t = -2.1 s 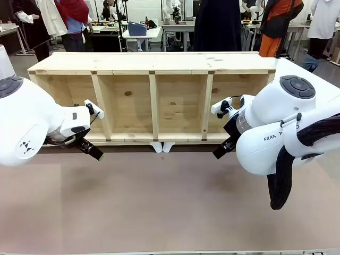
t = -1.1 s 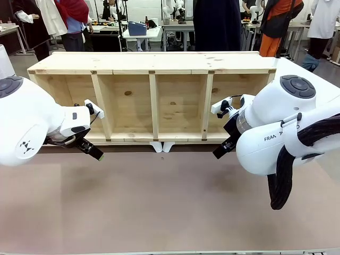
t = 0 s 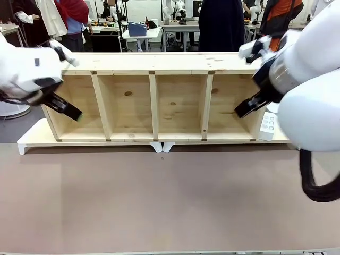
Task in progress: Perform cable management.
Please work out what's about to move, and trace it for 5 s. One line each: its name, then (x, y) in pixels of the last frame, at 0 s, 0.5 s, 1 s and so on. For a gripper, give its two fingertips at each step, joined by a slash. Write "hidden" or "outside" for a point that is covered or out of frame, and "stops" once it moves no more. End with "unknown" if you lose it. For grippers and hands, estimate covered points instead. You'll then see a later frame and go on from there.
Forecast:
black power cord with plug: hidden (283, 82) (283, 82) (283, 82) (281, 81) (279, 74) (277, 64) hidden hidden hidden hidden
robot's left gripper: (82, 118)/(58, 104) (37, 95)/(4, 78) (8, 115)/outside stops
robot's right gripper: (265, 102)/(240, 115) (304, 80)/(270, 94) (314, 95)/(277, 106) stops

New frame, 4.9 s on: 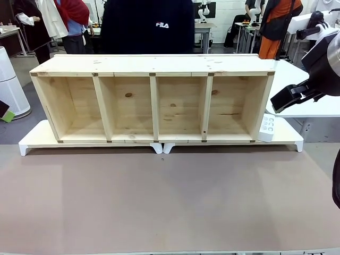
black power cord with plug: hidden hidden hidden hidden (122, 154) (118, 160) (115, 170) (114, 174) (112, 178) stops

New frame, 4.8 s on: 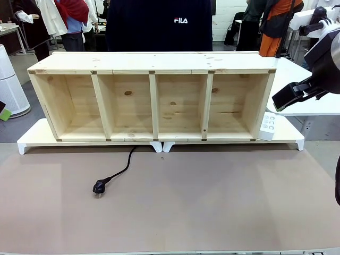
robot's right gripper: (314, 96)/(278, 107) (300, 91)/(265, 103) (231, 80)/(203, 93) (187, 85)/(159, 94) (163, 102)/(134, 108) (152, 126)/(125, 133) (143, 136)/(116, 141) (135, 141)/(109, 145) (135, 141)/(109, 145) (135, 142)/(108, 145) (118, 156)/(91, 156)

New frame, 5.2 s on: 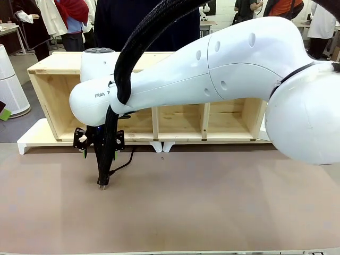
robot's right gripper: (114, 159)/(86, 157) (116, 168)/(89, 168) (117, 172)/(90, 172) (120, 173)/(94, 173) (118, 174)/(97, 174) (114, 177)/(105, 177) (111, 177)/(108, 177) stops

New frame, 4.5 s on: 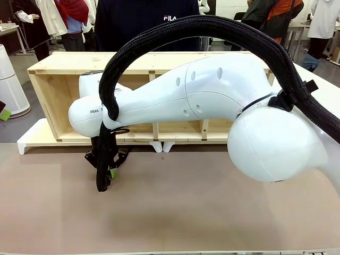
black power cord with plug: (114, 171) (112, 172) (110, 172) (103, 175) (104, 179) (110, 183) hidden (175, 172) (180, 168) (181, 168) (190, 166)
robot's right gripper: (112, 177)/(107, 177) (112, 177)/(107, 177) (108, 177)/(104, 178) (101, 180)/(96, 180) (106, 186)/(100, 186) (124, 197)/(119, 197) (164, 207)/(159, 206) (194, 210)/(188, 208) (196, 200)/(191, 197) (196, 201)/(191, 198) (212, 191)/(207, 187)

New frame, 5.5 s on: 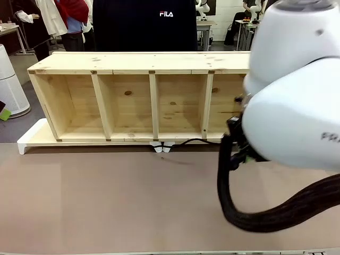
black power cord with plug: (210, 143) (227, 137) (233, 135) (239, 134) (244, 133) (242, 124) (240, 116) (242, 112) (239, 114) stops
robot's right gripper: (248, 160)/(243, 156) (295, 142)/(290, 137) (316, 127)/(313, 122) (329, 129)/(324, 126) (332, 127)/(325, 124) (319, 97)/(313, 96) (320, 104)/(314, 102) (314, 96)/(308, 95) (304, 92)/(298, 91) (302, 85)/(297, 85) (299, 84)/(294, 84)

